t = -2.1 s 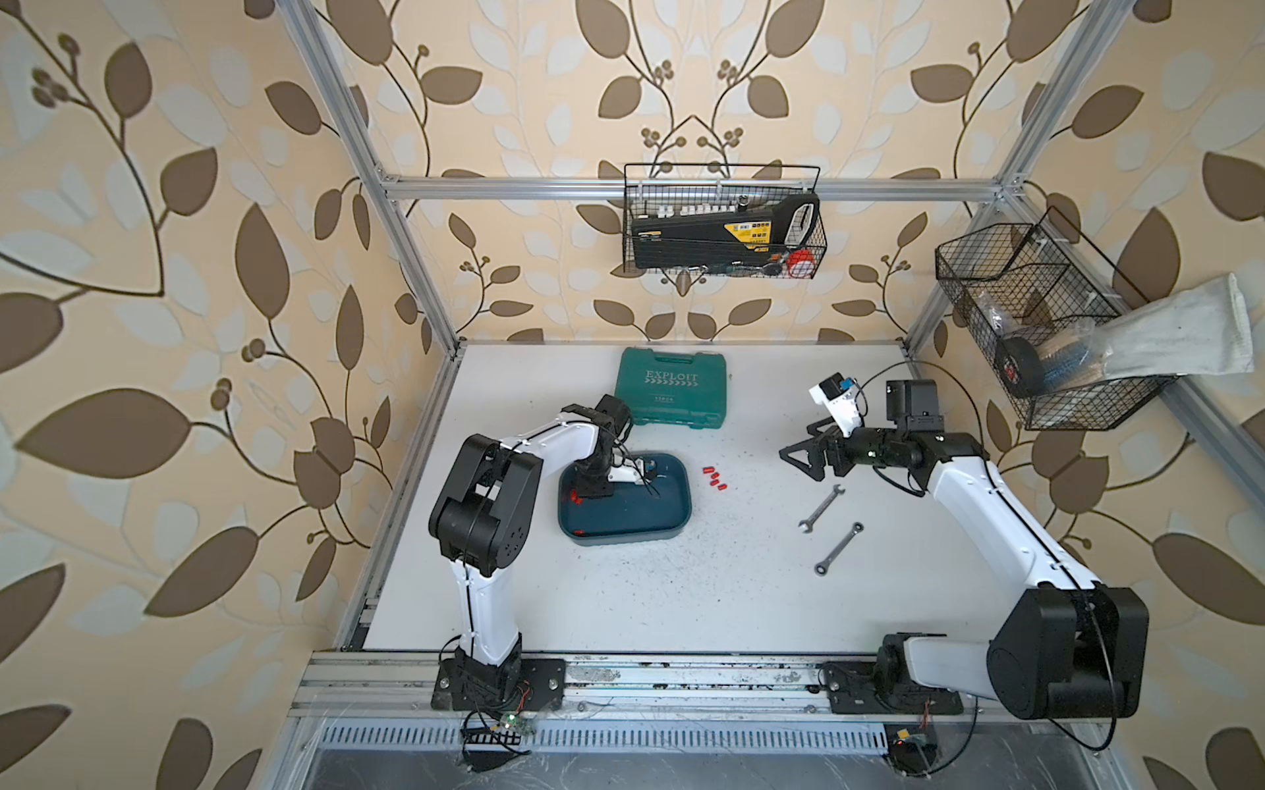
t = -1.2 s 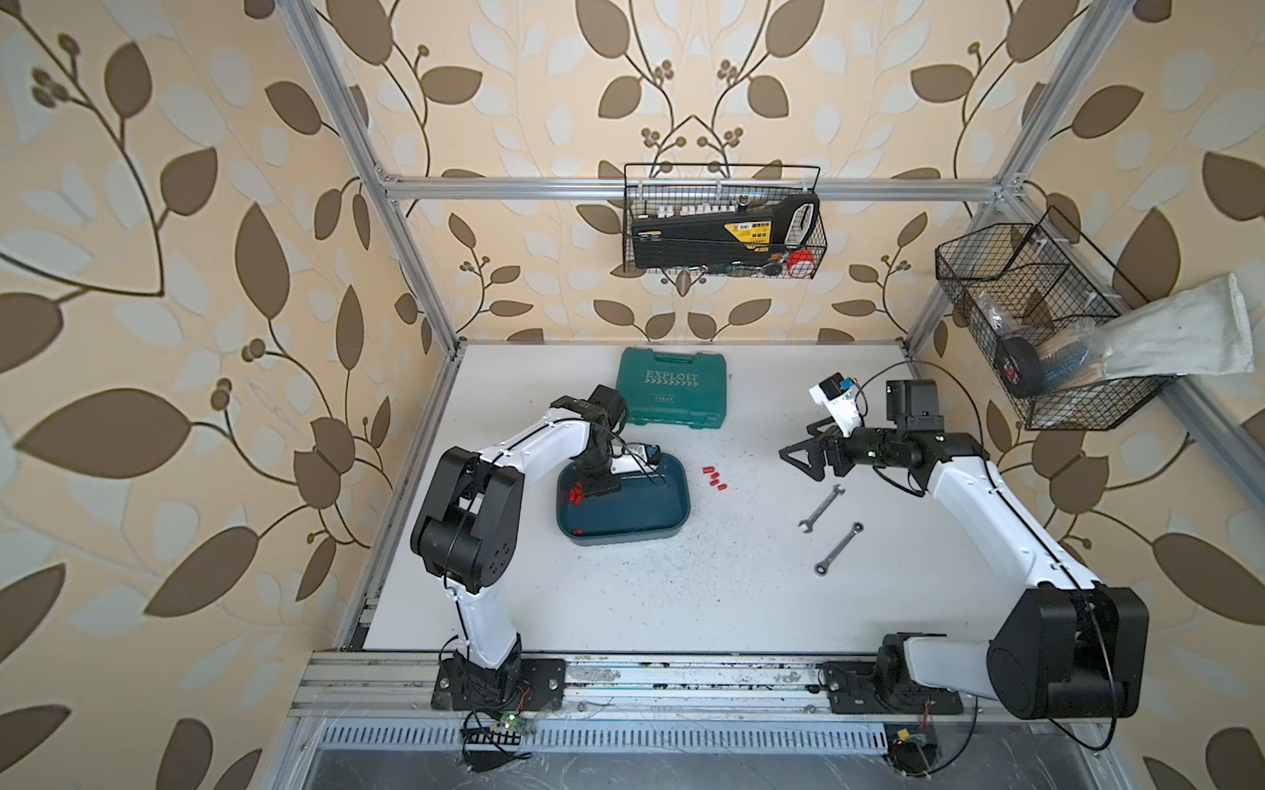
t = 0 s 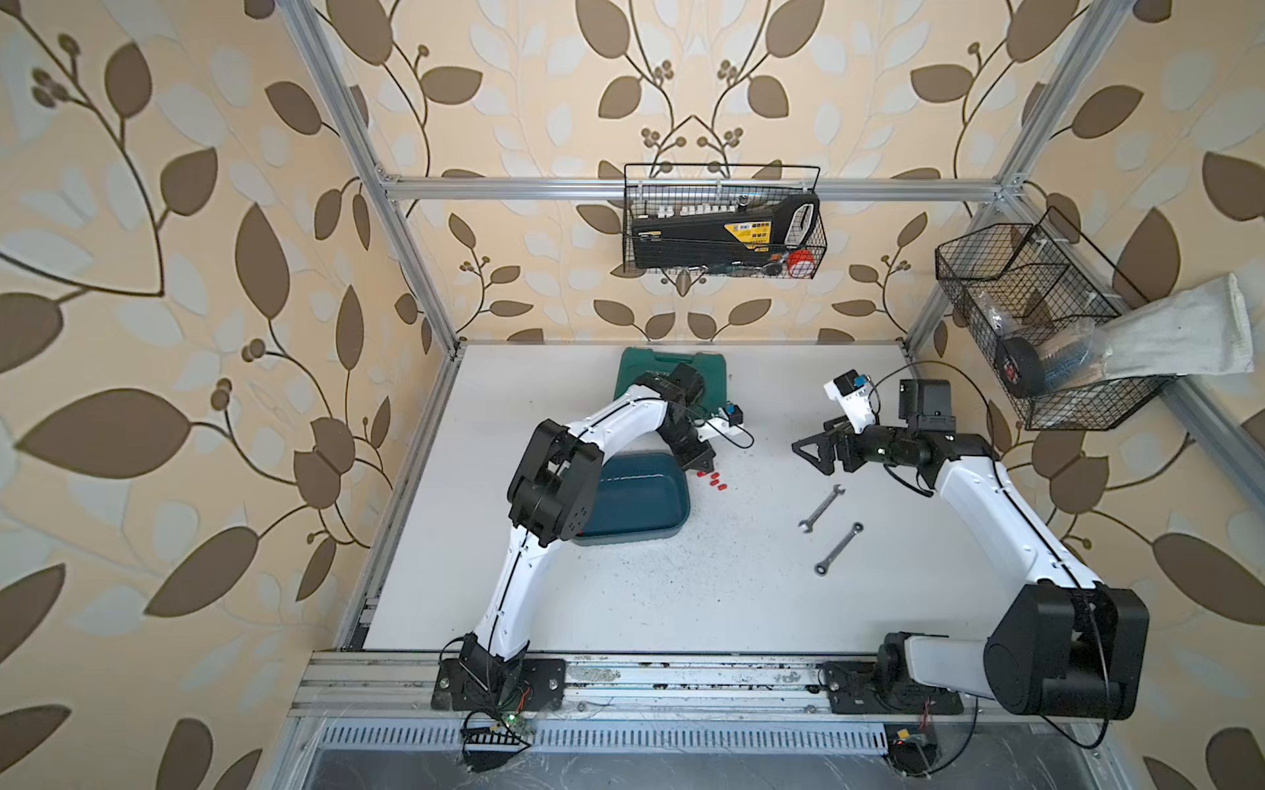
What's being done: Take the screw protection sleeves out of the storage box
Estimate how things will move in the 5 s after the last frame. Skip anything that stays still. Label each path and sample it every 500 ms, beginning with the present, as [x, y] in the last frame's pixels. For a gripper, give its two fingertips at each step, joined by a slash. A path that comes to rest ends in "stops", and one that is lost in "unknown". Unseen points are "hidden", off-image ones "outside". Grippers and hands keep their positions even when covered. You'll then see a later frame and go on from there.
small red sleeve: hidden hidden hidden hidden hidden hidden hidden hidden [603, 474] [614, 483] [632, 498]
robot's left gripper: [711, 469]/[711, 470] [714, 472]/[717, 477] [708, 465]/[713, 475] [624, 470]/[632, 484] [582, 483]/[591, 498] [582, 488]/[590, 498] [584, 491]/[590, 499] [588, 493]/[589, 494] [604, 486]/[605, 487] [681, 442]/[681, 443] [703, 468]/[704, 468]

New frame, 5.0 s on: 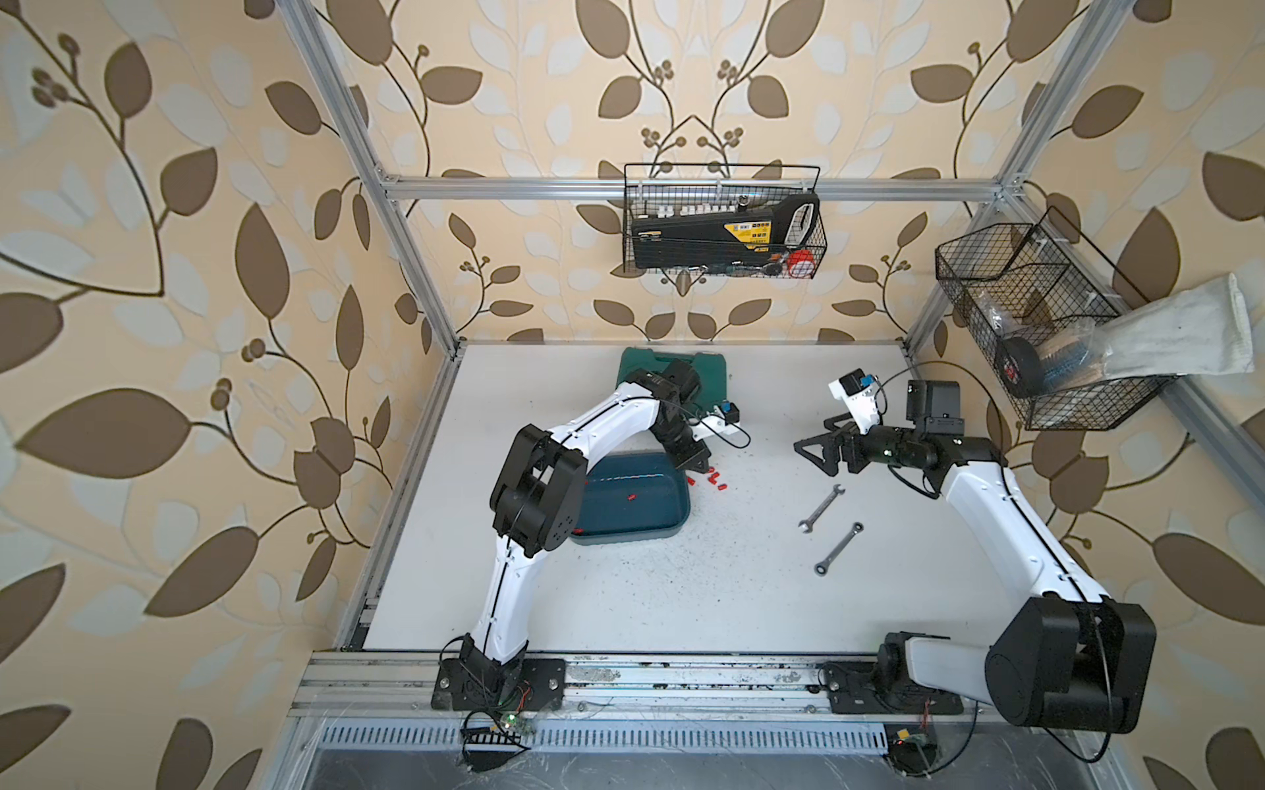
small red sleeve: hidden [579, 488] hidden hidden [584, 510] [587, 513] hidden [575, 500] hidden hidden hidden
small red sleeve: [581, 531] [581, 531] [581, 531] [576, 523] [571, 522] [569, 519] [563, 510] stops
robot's left gripper: [703, 468]/[704, 469] [612, 477]/[621, 491] [615, 521]/[626, 550] [617, 532]/[619, 538] [626, 536]/[627, 538] [611, 551]/[611, 554] [605, 548]/[606, 568] [598, 496]/[605, 519] [599, 486]/[603, 506] [601, 489]/[604, 505] [604, 495]/[605, 501]
robot's right gripper: [796, 446]/[825, 425] [783, 454]/[809, 433] [781, 457]/[807, 437] [781, 457]/[807, 437] [781, 458]/[807, 438] [781, 458]/[807, 438] [780, 458]/[806, 438] [759, 461]/[780, 434] stops

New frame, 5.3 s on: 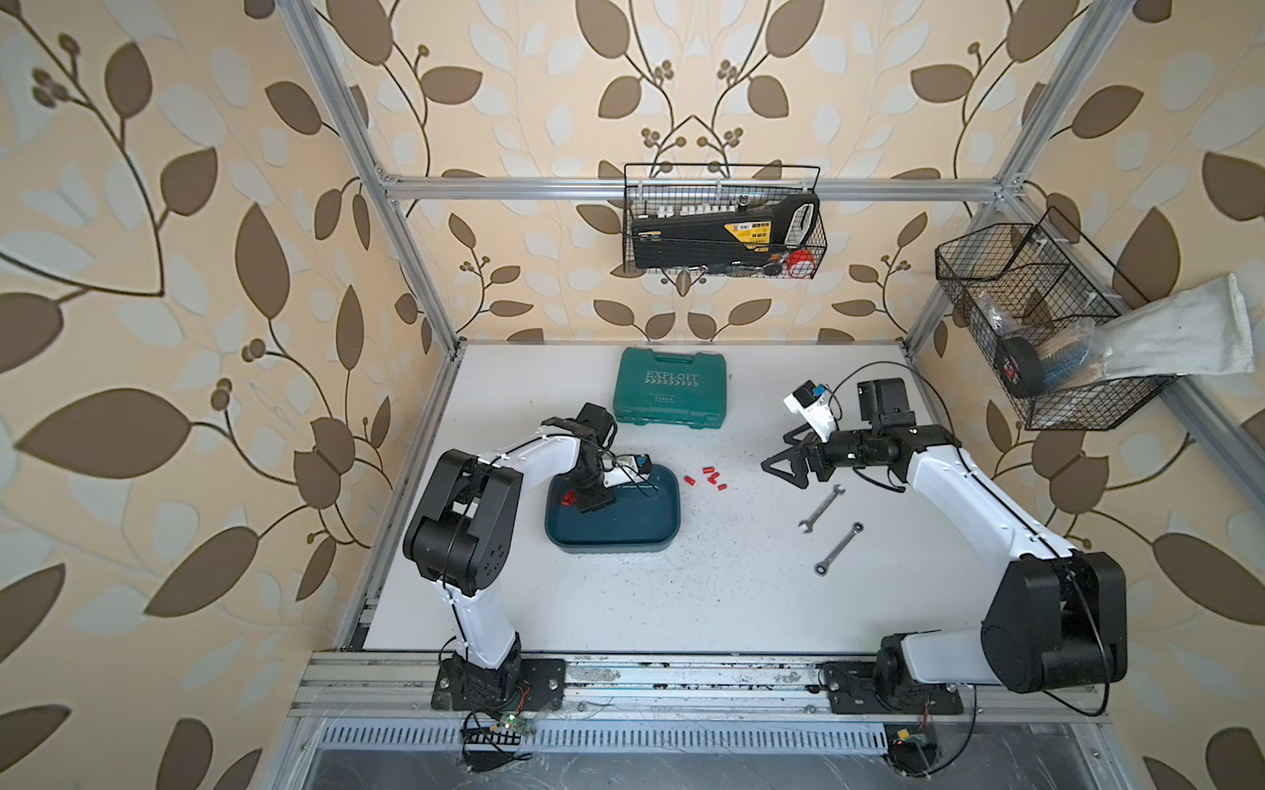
robot's left gripper: [603, 500]/[603, 502] [645, 477]/[645, 478] [698, 478]/[698, 479] [703, 486]/[704, 490] [702, 478]/[705, 491] [639, 472]/[646, 491] [580, 489]/[585, 508] [571, 495]/[575, 510] [574, 498]/[576, 504] [576, 502]/[577, 503] [588, 498]/[588, 499]
robot's right gripper: [763, 465]/[785, 440] [771, 460]/[794, 436] [795, 445]/[824, 423] [795, 445]/[823, 423] [795, 445]/[822, 424] [786, 449]/[810, 426] [773, 456]/[796, 433] [772, 457]/[795, 433] [756, 468]/[776, 442] [692, 505]/[707, 468] [679, 501]/[697, 465]

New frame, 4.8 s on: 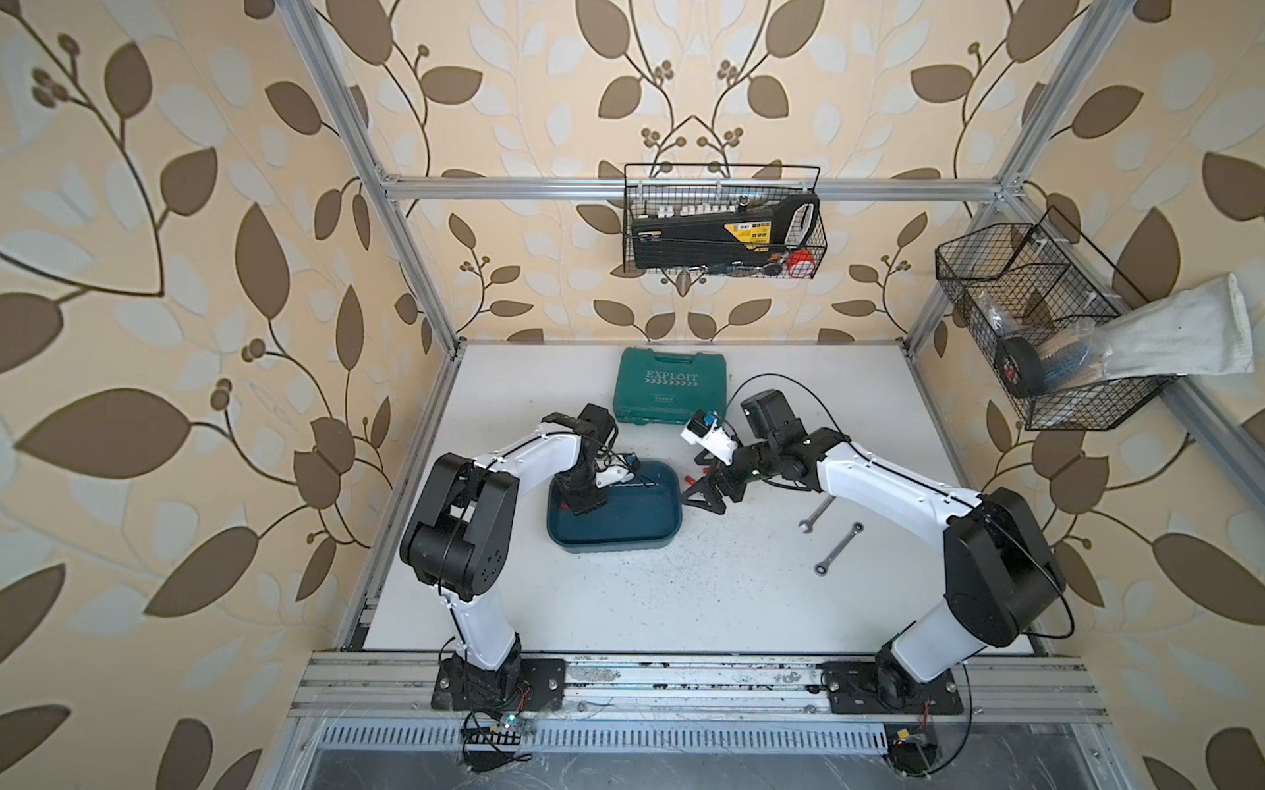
small red sleeve: hidden [571, 500] hidden hidden hidden hidden [619, 494] [686, 484] [700, 485] [700, 488] hidden
robot's left gripper: [583, 504]/[583, 505] [591, 492]/[592, 495] [571, 493]/[580, 507] [572, 494]/[581, 507] [579, 500]/[581, 502] [578, 499]/[579, 501] [627, 460]/[628, 461] [699, 477]/[699, 478] [702, 480]/[707, 487] [694, 471]/[702, 485] [578, 454]/[598, 469]
robot's right gripper: [681, 500]/[697, 463] [678, 498]/[695, 462] [678, 500]/[695, 464] [679, 501]/[696, 465] [680, 503]/[697, 468] [683, 503]/[700, 469] [706, 488]/[725, 454] [770, 464]/[799, 437] [777, 459]/[806, 434] [776, 460]/[805, 435] [696, 472]/[710, 439]

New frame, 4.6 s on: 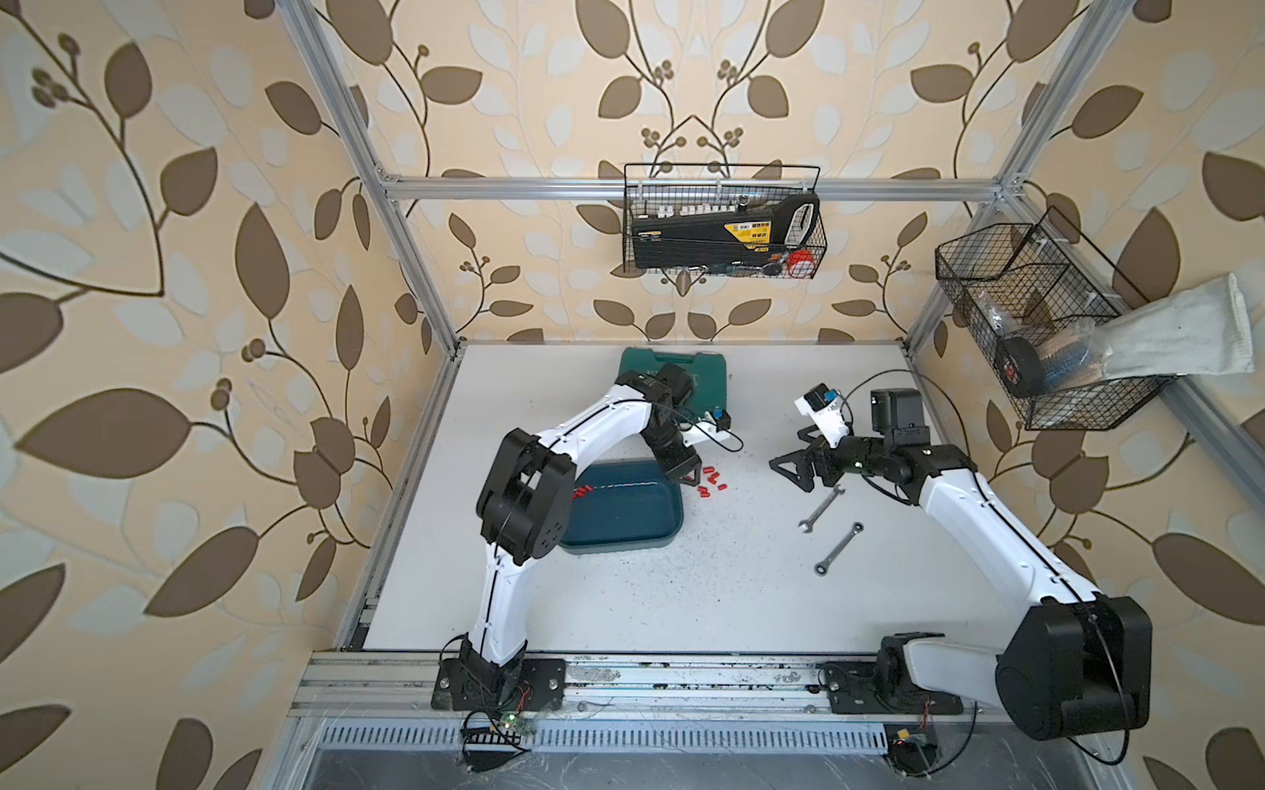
small red sleeve: [585, 490] [585, 490] [585, 490] [584, 490] [582, 488] [581, 487] [584, 488] [599, 487] [657, 476] [721, 485] [721, 486]
robot's left gripper: [685, 466]/[694, 481] [558, 460]/[580, 472] [541, 485]/[563, 484] [549, 492]/[564, 490] [549, 492]/[564, 490] [549, 494]/[563, 492] [549, 494]/[562, 492] [549, 490]/[562, 488] [551, 461]/[572, 459] [601, 464]/[622, 472] [602, 468]/[624, 479]
robot's right gripper: [770, 464]/[798, 436] [673, 486]/[685, 454] [607, 513]/[617, 488] [591, 496]/[600, 478] [589, 494]/[596, 480] [588, 490]/[594, 479] [592, 484]/[593, 482] [599, 487]/[600, 485] [658, 475]/[659, 473] [721, 488]/[722, 486] [716, 493]/[725, 485]

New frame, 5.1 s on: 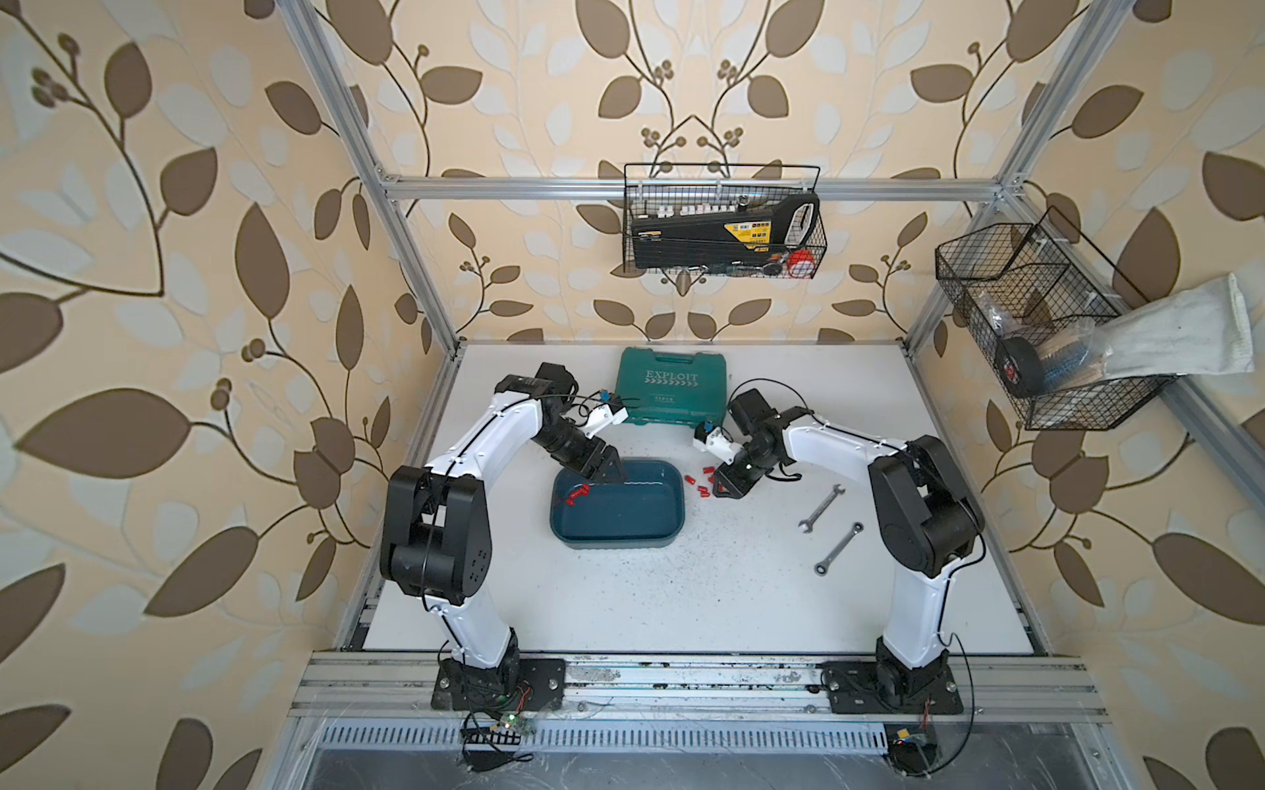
robot's left gripper: [600, 469]/[623, 480] [585, 486]/[602, 503] [580, 490]/[589, 506] [575, 489]/[579, 500] [578, 494]/[579, 498] [584, 496]/[584, 497] [577, 486]/[583, 499] [572, 489]/[578, 502] [573, 494]/[574, 497] [584, 497]/[584, 498] [606, 489]/[606, 490]
robot's right gripper: [715, 494]/[725, 484] [728, 476]/[738, 462] [742, 471]/[754, 457] [742, 470]/[755, 456] stops

